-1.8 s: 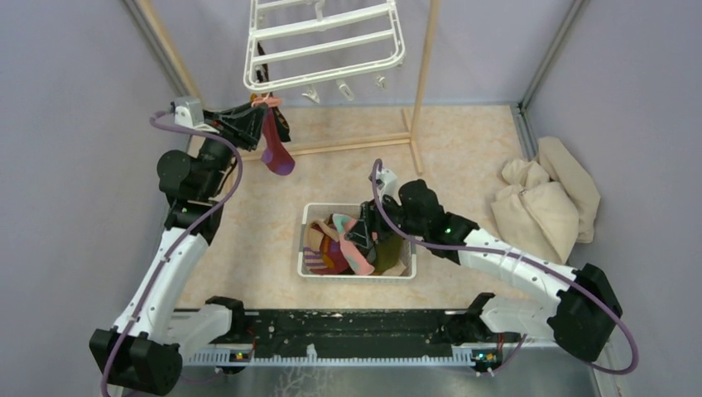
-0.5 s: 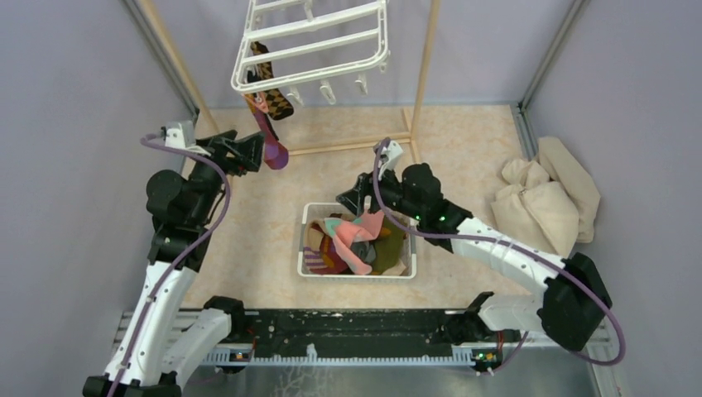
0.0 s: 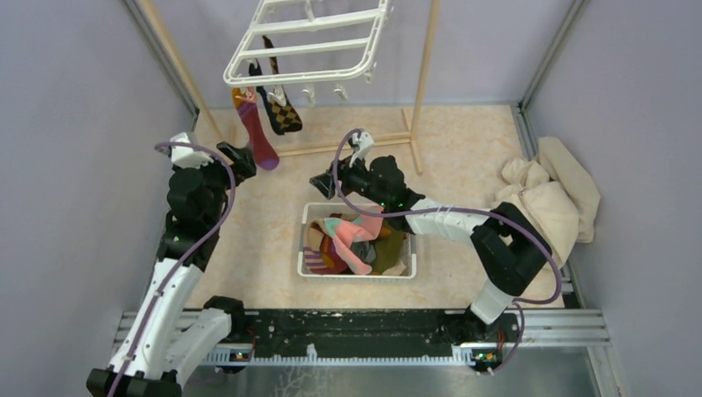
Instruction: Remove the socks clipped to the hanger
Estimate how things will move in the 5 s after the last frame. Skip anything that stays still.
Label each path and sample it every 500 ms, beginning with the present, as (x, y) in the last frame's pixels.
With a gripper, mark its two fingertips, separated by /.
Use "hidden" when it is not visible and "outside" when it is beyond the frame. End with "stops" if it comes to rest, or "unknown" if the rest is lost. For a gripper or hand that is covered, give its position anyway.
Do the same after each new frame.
maroon and purple sock: (254, 130) (256, 111) (255, 104) (257, 97) (259, 95) (260, 94) (257, 100) (254, 107) (261, 120) (278, 135) (301, 137)
black sock: (267, 100) (262, 89) (268, 75) (271, 68) (273, 69) (272, 67) (270, 71) (266, 79) (265, 92) (269, 107) (276, 118)
brown argyle sock: (281, 90) (286, 69) (298, 73) (308, 69) (308, 72) (308, 67) (302, 66) (295, 70) (285, 79) (271, 94) (264, 105)
robot's left gripper: (219, 160)/(248, 148) (228, 163)/(256, 151) (217, 152)/(244, 139) (231, 130)/(259, 121) (221, 129)/(249, 120) (225, 150)/(251, 140) (229, 156)/(255, 146) (228, 153)/(254, 143) (228, 152)/(255, 143) (228, 152)/(255, 143) (237, 151)/(264, 143)
robot's right gripper: (310, 179)/(325, 171) (327, 179)/(343, 168) (339, 186)/(354, 177) (341, 187)/(356, 180) (342, 138)/(353, 125) (296, 122)/(309, 104) (285, 104)/(301, 87) (293, 87)/(297, 84) (338, 62)/(341, 60) (392, 19)/(404, 17) (429, 29)/(452, 33)

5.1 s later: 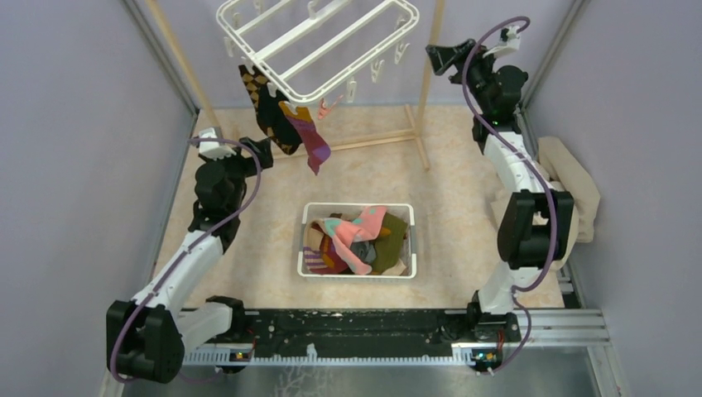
maroon and purple sock: (308, 137) (307, 153) (308, 155) (310, 153) (311, 150) (310, 151) (307, 157) (298, 157) (294, 155) stops
black sock: (278, 121) (286, 122) (285, 123) (283, 124) (280, 124) (279, 124) (276, 123) (265, 119) (257, 118) (262, 121) (268, 117)
robot's left gripper: (242, 146)/(268, 139) (269, 129)/(295, 131) (290, 123)/(312, 133) (287, 125)/(310, 135) (284, 126)/(308, 135) (283, 125)/(308, 135) (279, 126)/(305, 136) (264, 126)/(293, 133) (249, 119)/(279, 120) (251, 120)/(280, 120) (242, 142)/(272, 136)
robot's right gripper: (426, 47)/(447, 52) (374, 126)/(389, 124) (350, 149)/(364, 141) (313, 190)/(327, 175) (309, 183)/(322, 172) (305, 172)/(315, 166) (304, 169)/(305, 169) (293, 174)/(293, 174) stops

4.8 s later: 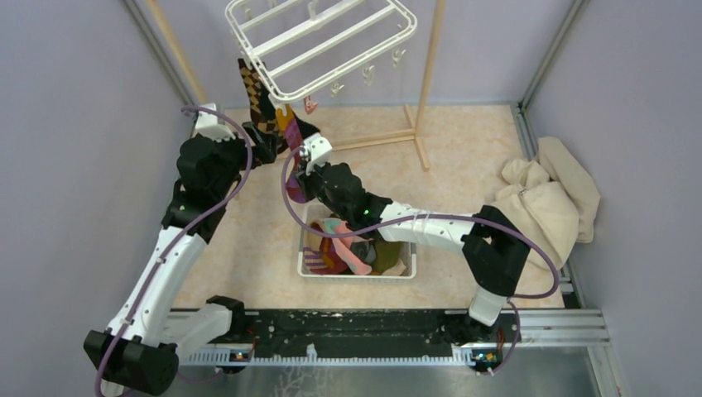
robot's left gripper: (246, 139)/(275, 134) (252, 131)/(281, 130) (252, 114)/(281, 112) (254, 110)/(282, 107) (254, 109)/(281, 107) (254, 102)/(280, 99) (255, 101)/(280, 97) (255, 98)/(278, 93) (262, 97)/(277, 94) (264, 93)/(272, 91) (267, 81)/(271, 81)
robot's right gripper: (293, 171)/(293, 171) (293, 170)/(293, 169) (293, 169)/(294, 168) (293, 168)/(294, 168) (294, 169)/(294, 168) (294, 169)/(294, 169) (294, 169)/(295, 169) (294, 169)/(294, 169) (296, 172)/(296, 171) (307, 165)/(308, 165) (309, 158)/(309, 158)

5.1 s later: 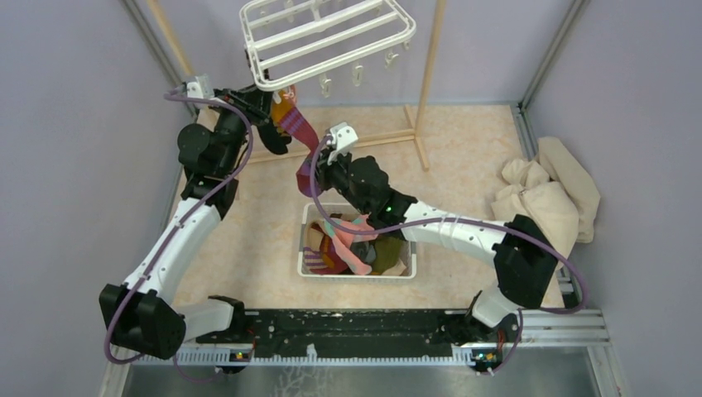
maroon and purple sock: (299, 141) (298, 138) (331, 166) (334, 159) (352, 193) (369, 224) (364, 250) (357, 254) (358, 255) (350, 251) (347, 248)
black sock: (270, 117) (282, 110) (280, 115) (283, 113) (284, 115) (283, 117) (272, 109) (275, 100) (269, 89) stops
brown argyle sock: (267, 92) (279, 96) (283, 100) (285, 100) (285, 98) (285, 95) (279, 92) (284, 85) (286, 80) (291, 77) (291, 78)
pink sock with teal patches: (354, 238) (354, 238) (354, 238) (354, 238) (353, 239) (352, 240) (351, 242) (347, 245) (344, 245) (339, 241) (338, 238)
robot's left gripper: (268, 81)/(273, 81) (271, 85)/(276, 84) (270, 85)/(275, 84) (265, 90)/(278, 88) (258, 96)/(276, 94) (249, 113)/(272, 112) (245, 143)/(273, 141) (247, 168)/(274, 165) (246, 177)/(273, 175) (245, 180)/(273, 176) (244, 173)/(273, 168)
robot's right gripper: (308, 157)/(308, 157) (307, 149)/(307, 149) (331, 154)/(331, 153) (340, 151)/(340, 150) (367, 189)/(367, 189) (377, 227)/(377, 227) (370, 258)/(372, 257) (358, 225)/(378, 217) (342, 255)/(362, 242) (324, 250)/(344, 239) (332, 235)/(354, 221)

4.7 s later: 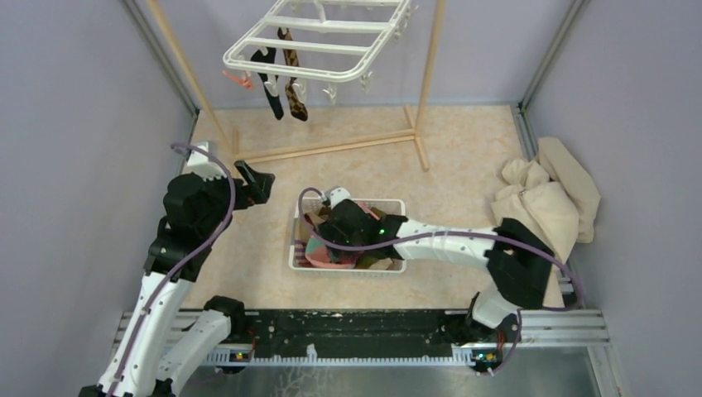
black sock: (268, 83) (269, 88) (271, 93) (277, 106) (283, 118) (284, 124) (284, 127) (284, 121) (281, 115) (269, 103) (263, 91)
brown argyle sock: (293, 76) (289, 80) (285, 83) (285, 92) (284, 102) (277, 109) (273, 115) (279, 107) (283, 99) (288, 90) (293, 81)
robot's left gripper: (243, 179)/(272, 175) (241, 159)/(272, 153) (238, 147)/(268, 139) (231, 145)/(263, 138) (231, 147)/(263, 140) (230, 147)/(261, 140) (231, 146)/(263, 140) (248, 139)/(277, 133) (265, 119)/(292, 119) (287, 111)/(295, 112) (278, 113)/(278, 113)
robot's right gripper: (328, 248)/(348, 236) (338, 215)/(361, 200) (348, 82)/(376, 75) (326, 85)/(344, 77) (338, 79)/(357, 73) (374, 46)/(392, 44) (407, 10)/(426, 10) (411, 55)/(430, 53) (405, 94)/(422, 92) (398, 102)/(414, 99) (392, 117)/(406, 115)

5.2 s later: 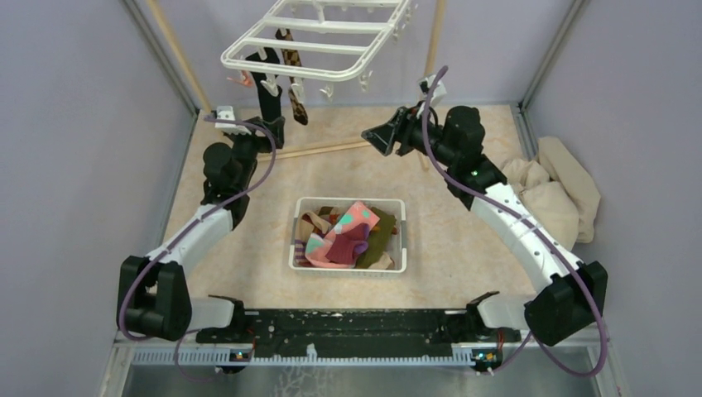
black sock: (268, 89) (268, 84) (275, 84) (266, 80) (272, 92) (267, 99) (288, 121) (302, 126) (299, 127) (292, 127) (298, 122)
brown argyle sock: (293, 78) (298, 72) (296, 72) (293, 66) (286, 82) (277, 81) (272, 106) (271, 118) (267, 117) (262, 113) (275, 110)
robot's left gripper: (259, 117)/(282, 117) (249, 131)/(277, 125) (234, 135)/(263, 126) (230, 146)/(258, 136) (230, 149)/(259, 138) (230, 149)/(259, 139) (230, 149)/(258, 139) (234, 150)/(262, 140) (237, 144)/(266, 136) (273, 131)/(298, 133) (294, 119)/(301, 120)
robot's right gripper: (364, 132)/(379, 127) (361, 141)/(373, 137) (337, 122)/(351, 111) (330, 97)/(350, 87) (316, 94)/(334, 84) (330, 84)/(349, 78) (379, 44)/(398, 44) (407, 20)/(430, 23) (427, 79)/(448, 81) (358, 130)/(373, 124) (347, 136)/(361, 129)

